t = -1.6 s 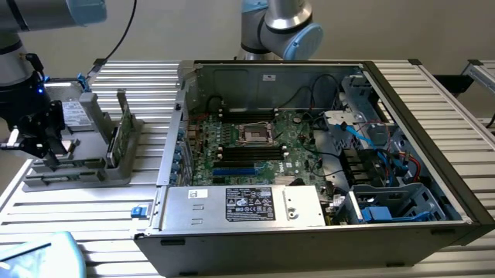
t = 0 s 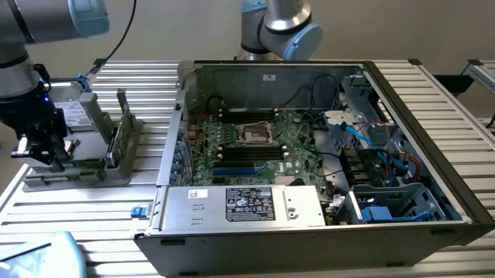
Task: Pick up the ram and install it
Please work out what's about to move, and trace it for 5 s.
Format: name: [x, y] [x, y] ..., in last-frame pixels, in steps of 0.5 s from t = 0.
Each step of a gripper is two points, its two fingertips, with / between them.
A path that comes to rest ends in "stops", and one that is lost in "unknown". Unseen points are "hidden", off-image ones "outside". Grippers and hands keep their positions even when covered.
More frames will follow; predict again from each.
gripper: [63, 160]/[57, 170] [63, 162]/[58, 171] [63, 163]/[59, 173] [65, 165]/[61, 175] [66, 167]/[62, 177] [68, 169]/[64, 179] [69, 171]/[66, 181] stops

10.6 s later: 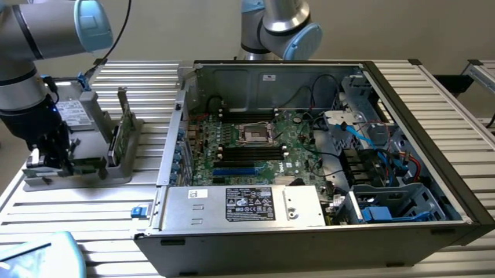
green RAM stick: [60, 171] [59, 170] [58, 169] [57, 168] [55, 166] [52, 164] [48, 159] [44, 154] [42, 149] [43, 143] [45, 137]
gripper: [67, 172]/[66, 174] [66, 171]/[65, 173] [65, 170]/[64, 172] [64, 169]/[63, 170] [62, 167]/[61, 168] [59, 164]/[59, 165] [56, 159]/[55, 160] [52, 154]/[51, 155] [51, 149]/[50, 150] [52, 144]/[51, 145] [52, 138]/[52, 139]

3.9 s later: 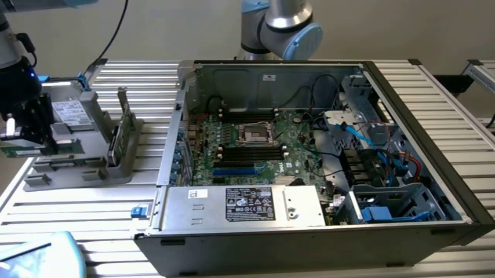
green RAM stick: [42, 150] [43, 144] [44, 138] [46, 132] [47, 126] [53, 121] [59, 115] [66, 109] [75, 102] [84, 96] [94, 91]
gripper: [51, 150]/[50, 151] [51, 145]/[51, 146] [52, 139]/[52, 141] [52, 133]/[52, 134] [57, 127]/[56, 128] [63, 121]/[62, 122] [70, 115]/[69, 116] [77, 109]/[77, 110] [86, 102]/[85, 104] [95, 96]/[95, 98] [105, 91]/[105, 93]

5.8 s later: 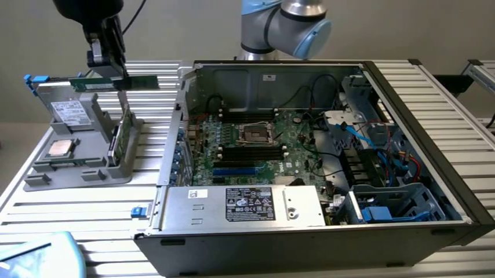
green RAM stick: [114, 83] [128, 81] [142, 79] [155, 77] [169, 77] [182, 77] [191, 79] [201, 81] [209, 83] [217, 84] [224, 86]
gripper: [124, 85]/[124, 86] [137, 82]/[137, 83] [151, 79]/[151, 81] [164, 78]/[165, 80] [178, 78]/[178, 80] [190, 78]/[190, 80] [200, 79]/[200, 81] [208, 82]/[209, 83] [219, 83]/[220, 85] [228, 85]/[229, 87] [232, 87]/[232, 89]

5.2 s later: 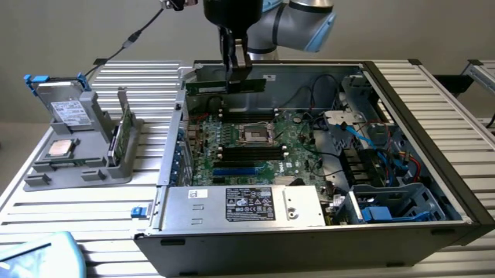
green RAM stick: [226, 87] [229, 88] [232, 90] [235, 91] [240, 93] [245, 96] [250, 98] [255, 100] [258, 102] [259, 105] [259, 108]
gripper: [233, 88]/[233, 90] [236, 89]/[236, 91] [239, 90]/[239, 92] [242, 92]/[242, 94] [245, 94]/[246, 96] [251, 96]/[251, 98] [256, 98]/[257, 100] [261, 100]/[262, 102] [264, 103]/[264, 104] [265, 106]/[265, 108] [265, 109]/[266, 110]

